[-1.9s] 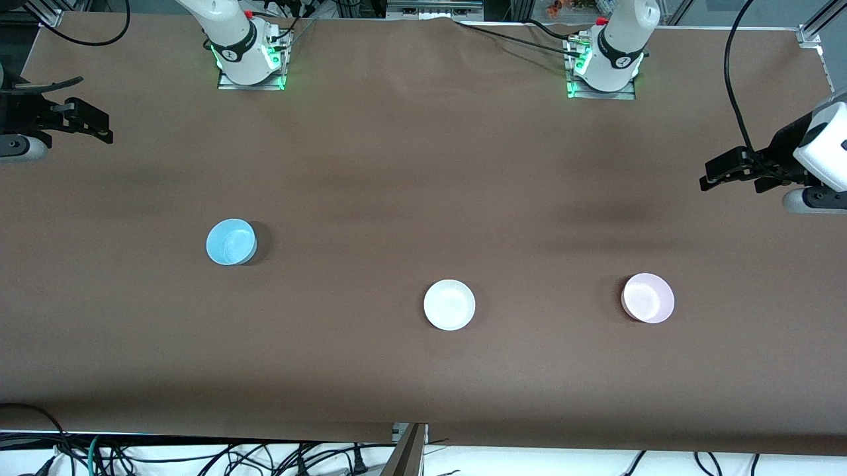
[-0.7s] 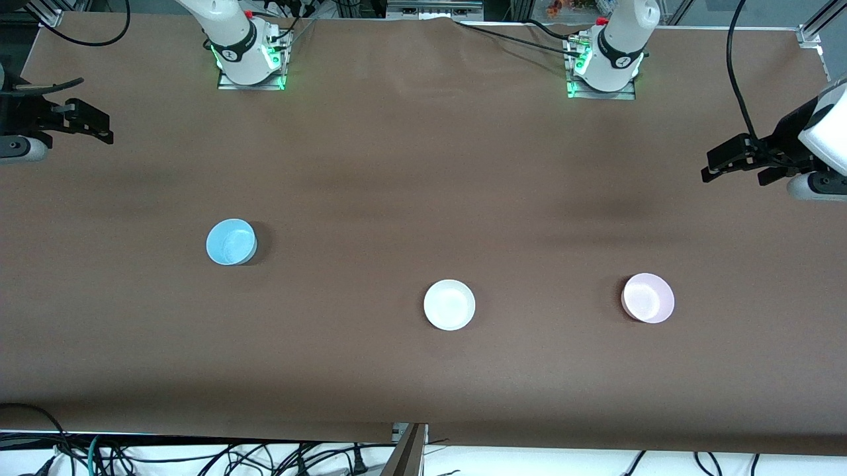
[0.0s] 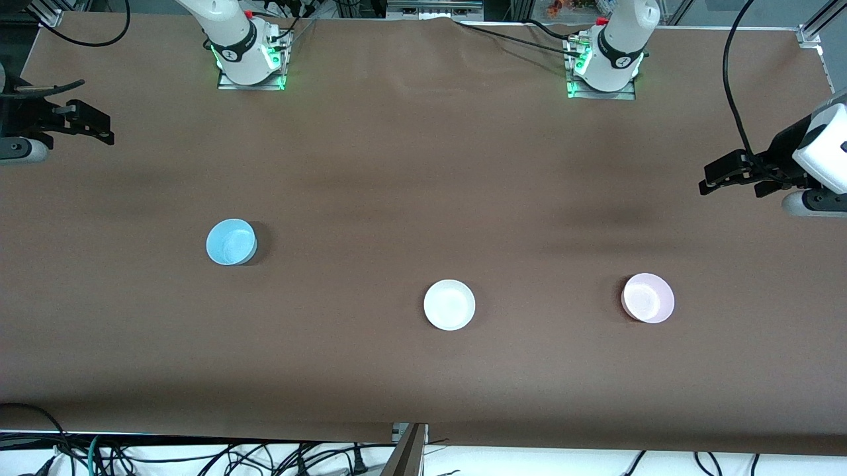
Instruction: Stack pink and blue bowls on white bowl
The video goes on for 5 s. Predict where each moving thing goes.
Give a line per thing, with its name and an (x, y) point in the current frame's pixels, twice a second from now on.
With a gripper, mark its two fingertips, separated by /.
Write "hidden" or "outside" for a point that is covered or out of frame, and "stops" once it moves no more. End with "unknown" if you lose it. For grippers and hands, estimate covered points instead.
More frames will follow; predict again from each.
robot's left gripper: (702, 190)/(753, 191) (702, 190)/(753, 191) (703, 190)/(754, 191) (703, 190)/(754, 191) (703, 190)/(754, 191) (698, 193)/(748, 194) (688, 203)/(737, 203) (692, 212)/(743, 211) (688, 215)/(738, 214) (680, 222)/(729, 220) (681, 243)/(729, 240)
robot's right gripper: (54, 144)/(109, 140) (54, 144)/(109, 141) (57, 147)/(112, 144) (57, 148)/(112, 144) (57, 147)/(112, 145) (69, 158)/(122, 157) (88, 176)/(137, 175) (116, 206)/(159, 205) (140, 231)/(180, 230) (160, 235)/(197, 235) (173, 238)/(207, 240)

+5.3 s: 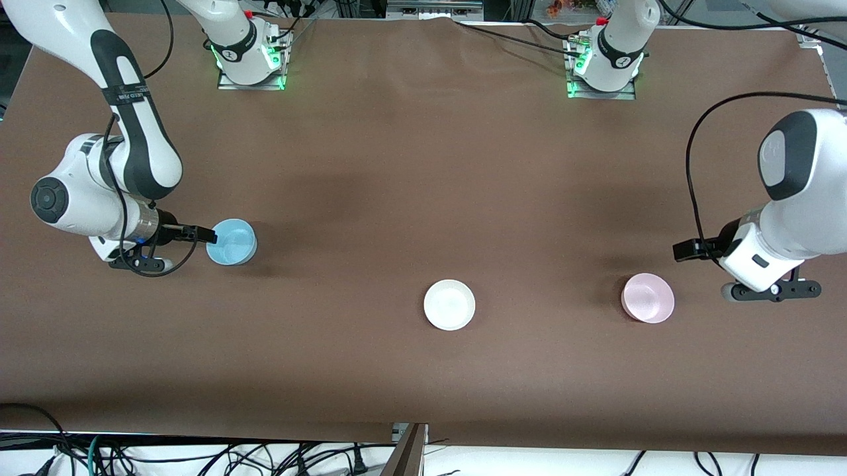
robot's left gripper: (678, 258)/(725, 255) (670, 278)/(711, 277) (674, 292)/(712, 292) (672, 302)/(708, 301) (665, 304)/(699, 302) (658, 301)/(689, 300) (663, 298)/(688, 299) (660, 296)/(682, 297) (659, 297)/(677, 297) (662, 297)/(671, 297) (667, 298)/(668, 298)
robot's right gripper: (180, 237)/(212, 240) (182, 238)/(214, 240) (185, 239)/(216, 242) (188, 240)/(219, 243) (193, 240)/(220, 243) (202, 242)/(221, 243) (209, 243)/(219, 243) (213, 244)/(215, 244) stops

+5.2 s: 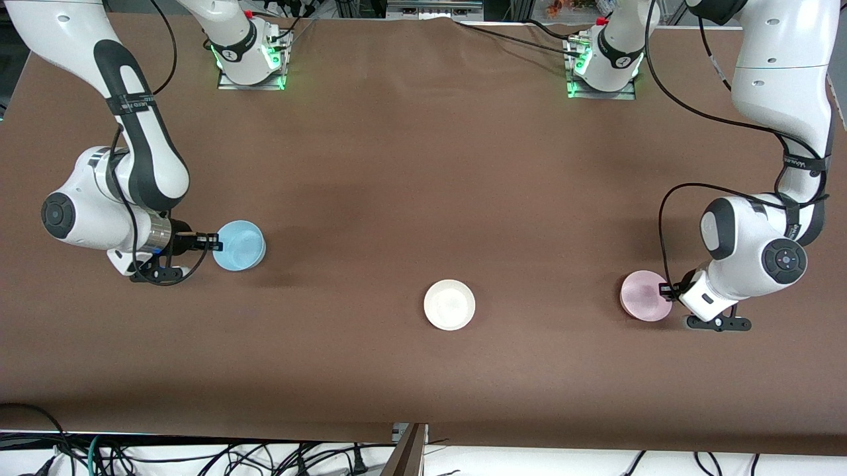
blue bowl: (238, 246) (241, 246) (243, 246) (247, 246) (251, 246) (252, 246) (256, 247) (262, 247) (266, 247) (273, 247) (288, 248)
pink bowl: (646, 295) (641, 300) (618, 307) (565, 307) (518, 306) (485, 304) (466, 299) (453, 298) (449, 300) stops
robot's left gripper: (668, 298)/(668, 298) (664, 301)/(665, 301) (645, 306)/(646, 306) (586, 302)/(587, 302) (537, 297)/(537, 297) (502, 295)/(503, 295) (483, 288)/(484, 288) (468, 285)/(469, 285) stops
robot's right gripper: (218, 247)/(219, 247) (218, 248)/(220, 248) (222, 247)/(223, 247) (226, 247)/(227, 247) (230, 247)/(231, 247) (230, 247)/(231, 247) (231, 248)/(233, 248) (242, 248)/(243, 248) (245, 248)/(246, 248) (252, 247)/(253, 247) (267, 248)/(268, 248)

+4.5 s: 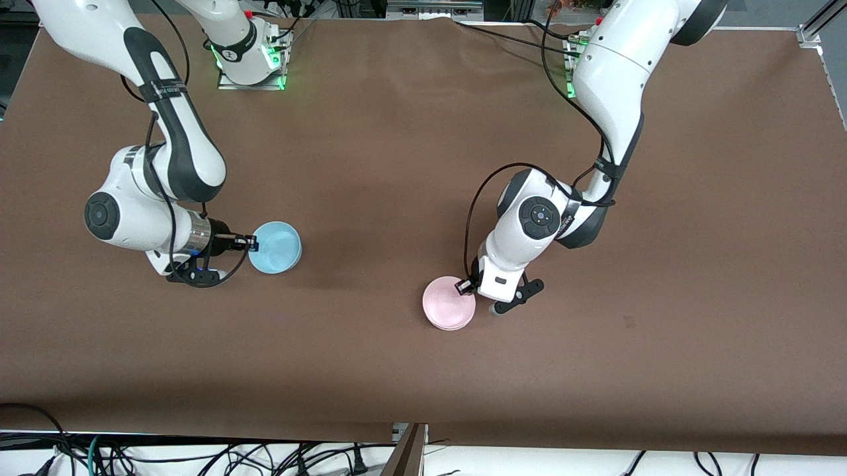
blue bowl: (274, 247) (289, 249) (297, 250) (316, 252) (366, 262) (422, 283) (442, 289) (444, 291) (440, 300) stops
robot's left gripper: (466, 291)/(467, 290) (466, 291)/(466, 291) (463, 293)/(468, 290) (462, 302)/(468, 299) (483, 298)/(488, 295) (541, 283)/(547, 279) (637, 268)/(644, 265) (668, 265)/(675, 263) (678, 264)/(687, 262) (689, 258)/(699, 256) (691, 249)/(704, 249)
robot's right gripper: (253, 247)/(254, 248) (268, 248)/(269, 248) (275, 247)/(276, 247) (295, 247)/(296, 247) (340, 255)/(341, 255) (404, 274)/(405, 275) (425, 282)/(426, 283) (425, 284)/(426, 284) (422, 293)/(423, 294) stops

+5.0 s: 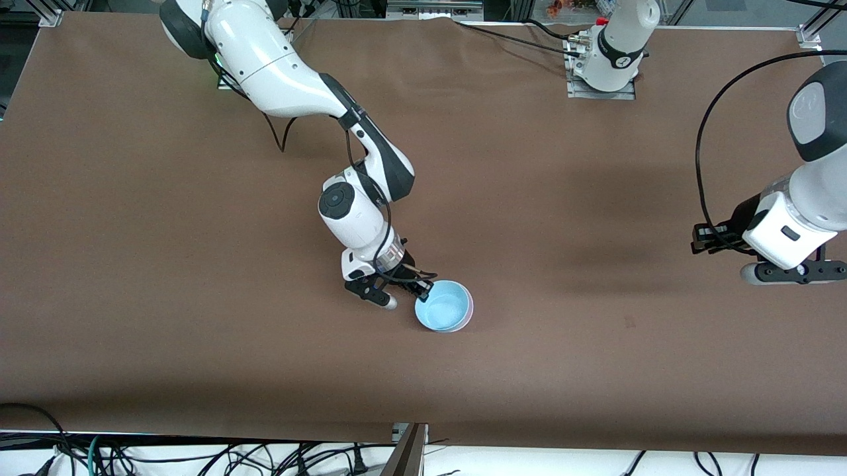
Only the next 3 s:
robot's left gripper: (693, 248)/(707, 248) (696, 247)/(738, 247) (692, 246)/(742, 246) (691, 244)/(741, 244) (689, 243)/(739, 244) (687, 244)/(738, 245) (681, 245)/(732, 246)
robot's right gripper: (423, 299)/(424, 300) (415, 294)/(431, 301) (362, 285)/(398, 293) (253, 268)/(297, 259) (149, 214)/(199, 208) (74, 164)/(130, 161) (69, 155)/(124, 153)

